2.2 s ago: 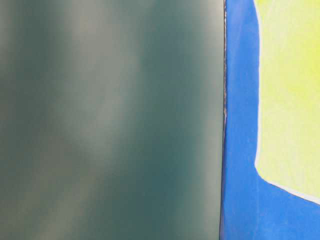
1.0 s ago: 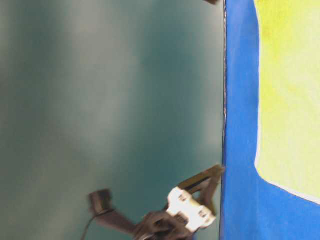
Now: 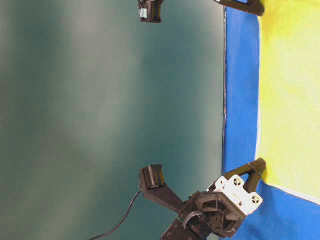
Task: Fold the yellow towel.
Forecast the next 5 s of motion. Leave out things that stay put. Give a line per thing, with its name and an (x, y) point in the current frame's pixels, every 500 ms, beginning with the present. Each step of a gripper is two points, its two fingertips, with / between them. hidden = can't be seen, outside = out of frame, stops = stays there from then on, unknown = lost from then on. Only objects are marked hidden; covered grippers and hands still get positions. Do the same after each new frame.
yellow towel: (298, 95) (288, 94) (290, 94) (305, 96) (313, 98) (314, 100) (314, 100) (314, 100) (314, 100) (314, 99) (290, 100)
robot's left gripper: (253, 157)/(256, 156) (228, 160)/(231, 159) (239, 164)/(242, 164) (300, 182)/(306, 185) outside outside (264, 180)/(292, 200) (273, 166)/(297, 173) (294, 171)/(319, 176) outside (253, 184)/(257, 186)
robot's right gripper: (259, 16)/(253, 13) (235, 14)/(230, 11) (229, 0)/outside outside outside outside outside outside outside outside outside

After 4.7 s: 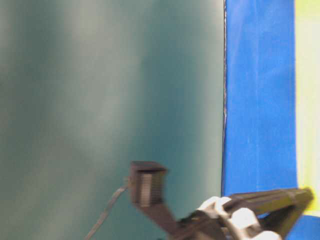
yellow towel: (310, 100) (274, 100) (245, 84) (246, 54) (245, 52) (253, 13) (287, 20) (285, 70) (287, 80) (287, 84) (287, 84)
robot's left gripper: (313, 186)/(319, 188) (225, 181)/(228, 184) (200, 157)/(202, 159) (161, 51)/(165, 51) (174, 21)/(178, 20) outside outside outside outside (263, 132)/(309, 153) (150, 195)/(157, 223)
robot's right gripper: outside outside outside (164, 50)/(163, 46) (160, 82)/(159, 77) (166, 40)/(164, 36) (182, 55)/(180, 50) (209, 107)/(206, 101) (211, 112)/(204, 98) (200, 103)/(192, 88) (142, 38)/(144, 31)

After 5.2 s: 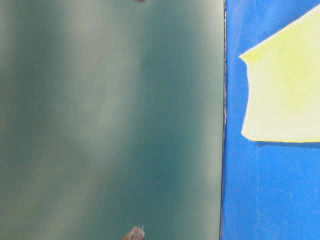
yellow towel: (287, 84) (287, 84) (287, 84) (289, 85) (290, 85) (287, 84) (280, 82) (274, 80) (281, 80) (298, 79) (298, 79)
robot's left gripper: (129, 226)/outside outside (153, 173)/(159, 169) (205, 138)/(217, 122) (238, 136)/(245, 129) (236, 130)/(239, 127) (210, 121)/(212, 118) (203, 122)/(205, 120) (228, 126)/(232, 126) (296, 133)/(303, 135) (298, 127)/(306, 128)
robot's right gripper: (136, 0)/(142, 1) outside (182, 37)/(179, 26) (235, 67)/(225, 51) (254, 69)/(245, 56) (255, 63)/(251, 57) (221, 58)/(218, 51) (213, 57)/(211, 51) (232, 42)/(228, 38) (290, 32)/(282, 30) (302, 34)/(292, 33)

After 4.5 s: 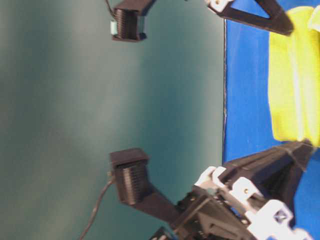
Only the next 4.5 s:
robot's left gripper: (295, 133)/(302, 135) (299, 128)/(307, 129) (265, 127)/(300, 136) (163, 181)/(176, 200) outside outside outside stops
robot's right gripper: (289, 31)/(281, 30) (302, 34)/(292, 33) (290, 36)/(269, 36) (158, 7)/(157, 15) outside outside outside stops

